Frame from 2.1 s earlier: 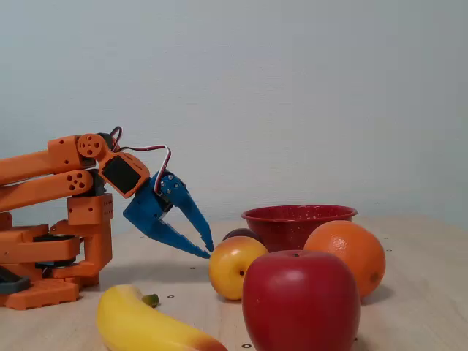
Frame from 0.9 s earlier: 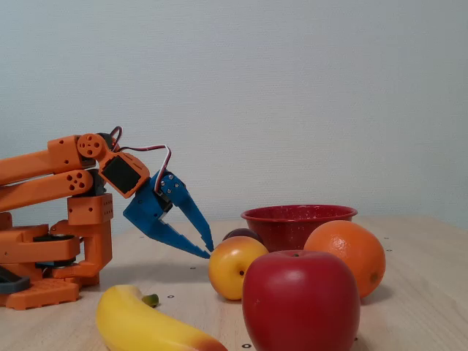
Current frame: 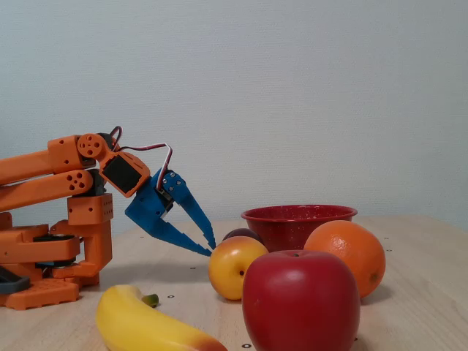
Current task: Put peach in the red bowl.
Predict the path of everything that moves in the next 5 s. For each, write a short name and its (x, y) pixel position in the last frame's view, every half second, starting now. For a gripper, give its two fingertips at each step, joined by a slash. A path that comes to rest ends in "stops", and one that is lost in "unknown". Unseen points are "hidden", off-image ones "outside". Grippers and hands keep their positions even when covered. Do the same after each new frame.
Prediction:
gripper: (202, 281)/(202, 281) (195, 279)/(195, 279) (192, 250)/(192, 250) (178, 218)/(178, 218) (161, 213)/(179, 211) (149, 214)/(219, 214) (159, 226)/(236, 231) (179, 232)/(248, 229) (197, 269)/(263, 256) (197, 287)/(263, 272) (213, 286)/(272, 269)

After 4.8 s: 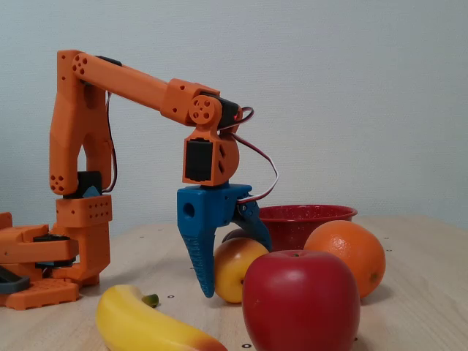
yellow peach: (241, 271) (242, 270) (243, 270) (243, 270) (244, 270) (244, 270) (244, 270) (241, 270) (234, 271) (227, 271) (222, 271)
gripper: (209, 286)/(268, 270) (214, 286)/(272, 269) (211, 292)/(269, 275) (218, 294)/(277, 275) (223, 296)/(280, 277) (223, 296)/(280, 277) (227, 298)/(280, 280) (228, 300)/(279, 282) (230, 304)/(272, 288) (216, 300)/(268, 284) (209, 300)/(257, 285)

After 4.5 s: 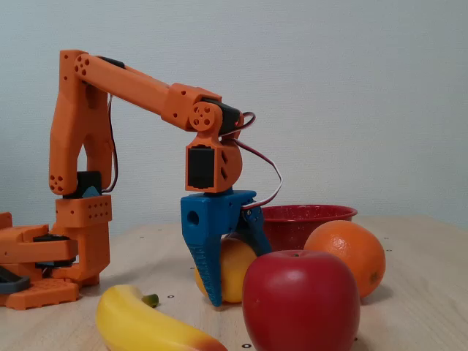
yellow peach: (227, 271) (222, 271) (216, 271) (212, 271) (213, 269) (212, 270) (208, 272) (204, 273) (201, 273) (199, 273) (196, 272)
gripper: (216, 300)/(268, 284) (209, 300)/(257, 285) (211, 303)/(250, 290) (211, 299)/(257, 282) (204, 283)/(238, 265) (190, 292)/(222, 272) (207, 303)/(242, 283) (207, 306)/(238, 288) (205, 303)/(243, 285) (193, 288)/(242, 275) (167, 267)/(224, 260)

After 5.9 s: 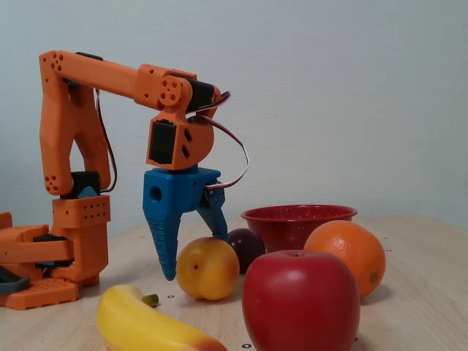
yellow peach: (208, 268) (199, 273) (199, 273) (199, 273) (199, 273) (199, 273) (195, 272) (224, 234) (241, 190) (257, 139) (279, 123)
gripper: (168, 275)/(219, 262) (173, 292)/(221, 275) (179, 304)/(225, 286) (182, 304)/(223, 287) (183, 304)/(222, 287) (182, 304)/(222, 287) (183, 296)/(223, 281) (197, 263)/(241, 251) (238, 196)/(289, 185) (239, 170)/(288, 158) (279, 121)/(310, 93)

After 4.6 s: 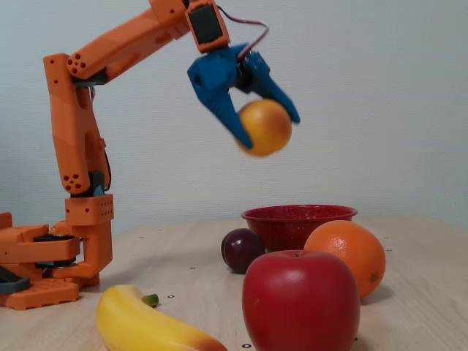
yellow peach: (263, 128) (283, 122) (297, 151) (309, 179) (303, 220) (297, 222) (292, 224) stops
gripper: (251, 151)/(296, 134) (284, 124)/(313, 97) (292, 168)/(319, 145) (305, 197)/(330, 172) (296, 236)/(322, 215) (287, 241)/(310, 220) (285, 232)/(311, 211) (286, 178)/(307, 159) (263, 135)/(263, 135) (219, 115)/(219, 115) (177, 165)/(177, 165)

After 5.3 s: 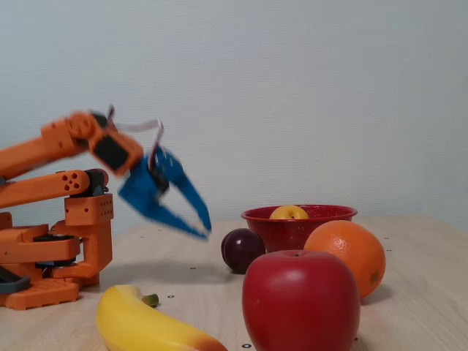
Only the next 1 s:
gripper: (206, 237)/(206, 237) (207, 280)/(207, 280) (209, 278)/(209, 278)

